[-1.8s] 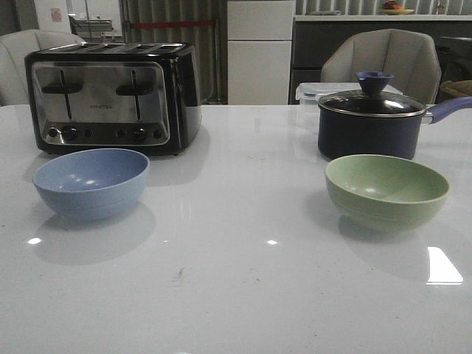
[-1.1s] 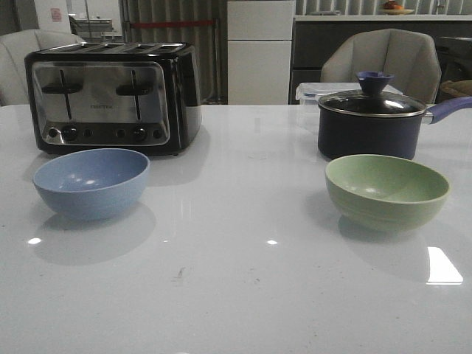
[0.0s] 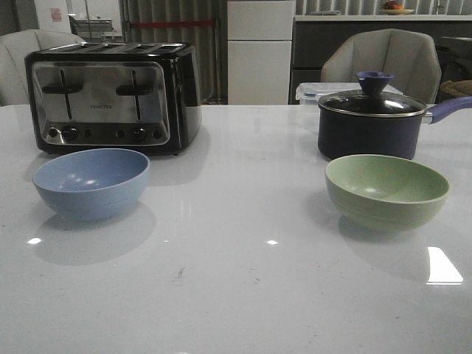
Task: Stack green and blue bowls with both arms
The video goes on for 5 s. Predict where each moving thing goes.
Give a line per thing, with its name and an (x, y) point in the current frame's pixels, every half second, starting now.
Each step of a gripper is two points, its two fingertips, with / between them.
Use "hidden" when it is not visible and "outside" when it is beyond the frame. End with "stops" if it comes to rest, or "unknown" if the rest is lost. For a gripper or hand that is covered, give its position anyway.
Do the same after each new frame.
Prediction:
green bowl: (388, 193) (388, 193) (388, 193) (388, 193) (388, 193) (382, 181) (292, 186) (236, 209) (234, 223) stops
robot's right gripper: outside outside outside (465, 170)/outside (408, 192)/(447, 199) (420, 198)/(436, 200) (307, 160)/(320, 159) (268, 207)/(281, 205) (255, 185)/(285, 180) (288, 77)/(324, 72) (452, 75)/outside

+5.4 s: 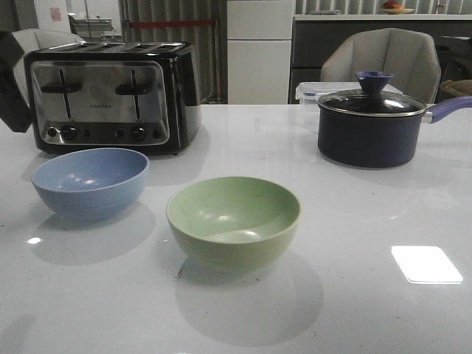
blue bowl: (91, 184) (93, 183) (96, 178) (101, 145) (157, 103) (229, 173) (232, 202) stops
robot's left gripper: outside/(13, 132) (34, 171)/(73, 173) (61, 186)/(72, 187) (49, 132)/(58, 132) (124, 81)/(133, 81) (185, 162)/(194, 163) (183, 176)/(211, 179) (104, 40)/(136, 41) outside outside outside
robot's right gripper: (469, 71)/outside (469, 71)/outside (469, 71)/outside (469, 71)/outside (469, 71)/outside (469, 71)/outside (470, 72)/outside (470, 72)/outside outside outside outside

